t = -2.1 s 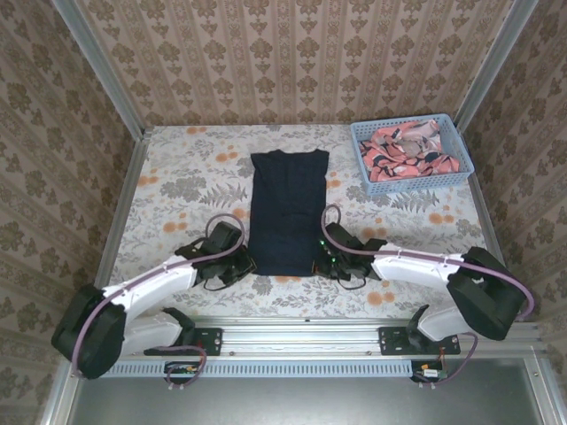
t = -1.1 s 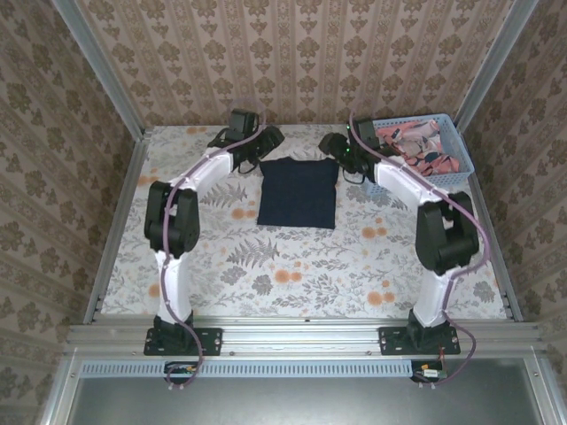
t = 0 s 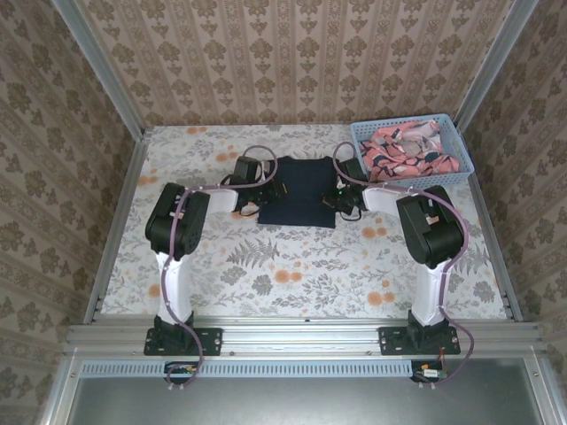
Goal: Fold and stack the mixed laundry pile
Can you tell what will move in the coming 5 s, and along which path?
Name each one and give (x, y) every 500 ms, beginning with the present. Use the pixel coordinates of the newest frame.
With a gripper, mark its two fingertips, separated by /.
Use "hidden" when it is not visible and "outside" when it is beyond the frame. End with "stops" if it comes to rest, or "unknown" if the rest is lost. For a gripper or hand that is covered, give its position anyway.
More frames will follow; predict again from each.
dark navy shirt: (299, 193) (294, 230) (293, 237) (292, 233) (286, 230) (287, 230) (287, 225) (288, 215) (289, 212) (289, 212) (289, 208)
robot's left gripper: (284, 192)/(284, 192) (271, 238)/(279, 234) (277, 193)/(285, 189) (279, 202)/(287, 197) (252, 197)/(267, 192) (251, 213)/(260, 210) (254, 202)/(255, 202) (251, 181)/(272, 173) (242, 186)/(264, 178) (256, 190)/(266, 186) (259, 177)/(259, 177)
robot's right gripper: (323, 202)/(323, 202) (321, 247)/(325, 249) (315, 200)/(319, 201) (319, 208)/(324, 210) (322, 205)/(334, 208) (310, 205)/(318, 206) (316, 195)/(316, 195) (310, 175)/(326, 181) (315, 181)/(329, 187) (313, 181)/(318, 184) (316, 174)/(316, 174)

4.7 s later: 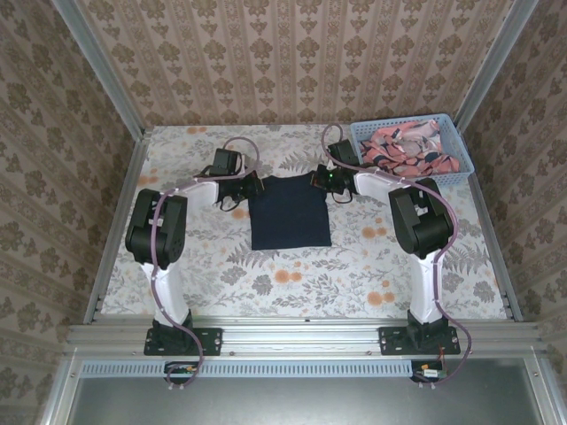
dark navy shirt: (289, 212) (289, 205) (289, 197) (289, 191) (275, 192) (233, 198) (224, 201) (214, 198) (196, 195) (175, 191) (175, 191)
pink patterned garment: (407, 153) (407, 153) (407, 153) (407, 153) (407, 153) (407, 153) (407, 153) (407, 153) (407, 153) (407, 153) (410, 137)
robot's left gripper: (261, 188)/(261, 188) (259, 164)/(259, 164) (241, 174)/(263, 164) (293, 183)/(294, 183) (281, 197)/(281, 197) (214, 212)/(214, 212) (213, 189)/(232, 183) (209, 195)/(226, 190) (170, 192)/(185, 181) (169, 193)/(189, 174) (189, 168)/(214, 154)
robot's right gripper: (315, 182)/(315, 182) (316, 161)/(316, 161) (315, 159)/(331, 166) (325, 179)/(351, 188) (340, 183)/(369, 191) (340, 185)/(369, 193) (342, 181)/(370, 188) (343, 181)/(371, 189) (373, 159)/(402, 170) (390, 142)/(416, 152) (401, 126)/(401, 127)

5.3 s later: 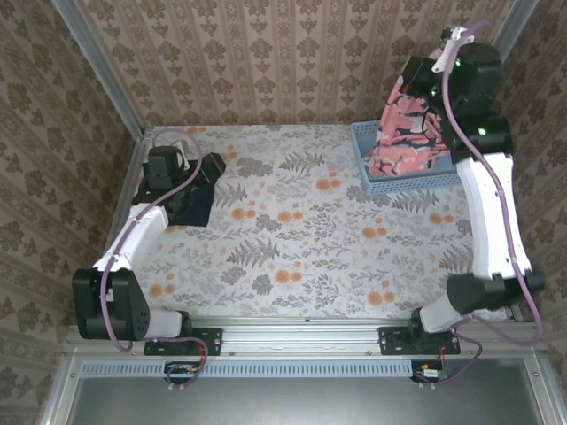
pink patterned garment: (412, 127) (356, 168) (319, 207) (319, 209) (312, 202) (277, 175) (272, 203) (281, 213) (281, 213) (296, 228) (299, 232)
robot's left gripper: (196, 176)/(220, 162) (203, 169)/(224, 156) (219, 181)/(241, 169) (239, 202)/(261, 192) (274, 194)/(274, 194) (242, 128)/(243, 128) (252, 157)/(278, 155) (202, 224)/(229, 213) (204, 257)/(217, 251) (215, 246)/(215, 246) (220, 237)/(220, 237)
robot's right gripper: (410, 63)/(410, 63) (363, 78)/(364, 78) (305, 139)/(328, 144) (306, 184)/(337, 184) (324, 191)/(324, 191) (331, 151)/(331, 151) (351, 182)/(366, 187) (309, 189)/(330, 189) (286, 191)/(305, 191) (326, 233)/(345, 235) (274, 184)/(295, 181)

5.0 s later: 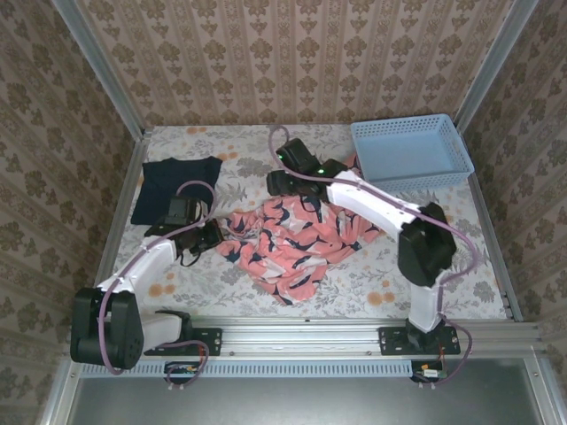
pink patterned garment: (299, 232) (299, 232) (300, 232) (310, 222) (331, 198) (352, 174) (338, 178) (300, 201) (284, 211) (287, 212) (295, 219)
robot's left gripper: (220, 237)/(220, 237) (221, 237)/(222, 237) (225, 227)/(225, 227) (222, 226)/(222, 226) (224, 227)/(224, 227) (251, 183)/(251, 183) (263, 169)/(263, 169) (193, 190)/(207, 167) (238, 192)/(253, 182) (263, 242)/(277, 235) (304, 257)/(319, 247)
robot's right gripper: (275, 184)/(295, 181) (293, 200)/(308, 195) (294, 177)/(299, 176) (310, 199)/(329, 193) (317, 172)/(317, 172) (396, 92)/(396, 92) (361, 62)/(361, 62) (296, 114)/(323, 114) (329, 139)/(361, 139) (334, 180)/(342, 181) (292, 158)/(303, 160)

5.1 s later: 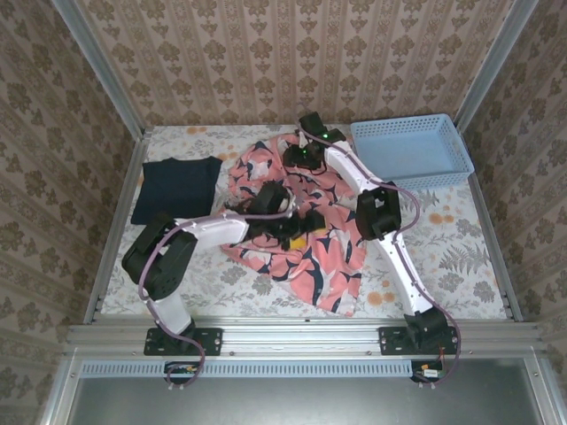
pink patterned garment: (297, 220) (294, 219) (288, 212) (284, 207) (284, 206) (284, 204) (284, 204) (284, 204) (284, 204) (286, 207) (277, 202)
robot's left gripper: (305, 242)/(325, 229) (255, 157)/(265, 149) (253, 167)/(260, 161) (224, 166)/(233, 157) (226, 160)/(244, 145) (239, 228)/(255, 218) (221, 224)/(246, 211) (204, 250)/(222, 237) (211, 243)/(219, 237) (224, 253)/(225, 253) (205, 228)/(205, 228)
robot's right gripper: (288, 162)/(301, 164) (332, 151)/(346, 153) (325, 178)/(336, 179) (326, 166)/(342, 166) (326, 226)/(341, 226) (347, 227)/(361, 231) (346, 238)/(366, 240) (349, 278)/(363, 280) (360, 278)/(360, 278) (361, 288)/(361, 288) (361, 238)/(361, 238)

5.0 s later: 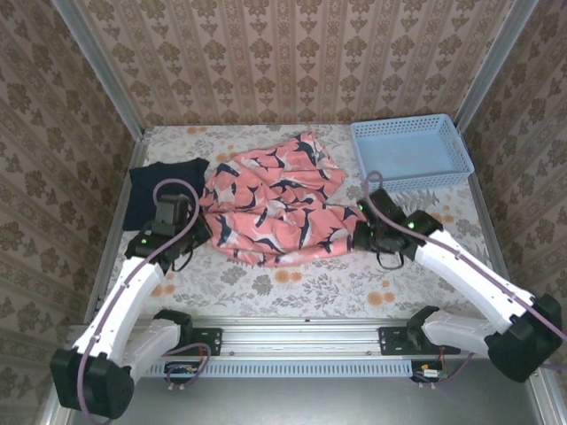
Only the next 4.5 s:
pink patterned garment: (277, 202) (283, 171) (274, 168) (274, 168) (278, 176) (284, 188) (291, 201) (289, 207) (284, 212) (279, 217)
robot's left gripper: (205, 229)/(205, 229) (200, 158)/(200, 158) (192, 170)/(214, 153) (204, 199)/(220, 189) (218, 191)/(218, 191) (222, 213)/(222, 213) (202, 236)/(229, 228) (225, 227)/(229, 226) (219, 238)/(220, 238) (214, 244)/(233, 237)
robot's right gripper: (361, 240)/(361, 240) (322, 121)/(325, 122) (309, 132)/(335, 138) (325, 168)/(350, 172) (332, 162)/(333, 163) (365, 188)/(366, 189) (355, 206)/(372, 210) (342, 203)/(355, 205) (354, 207)/(362, 209) (342, 200)/(351, 201)

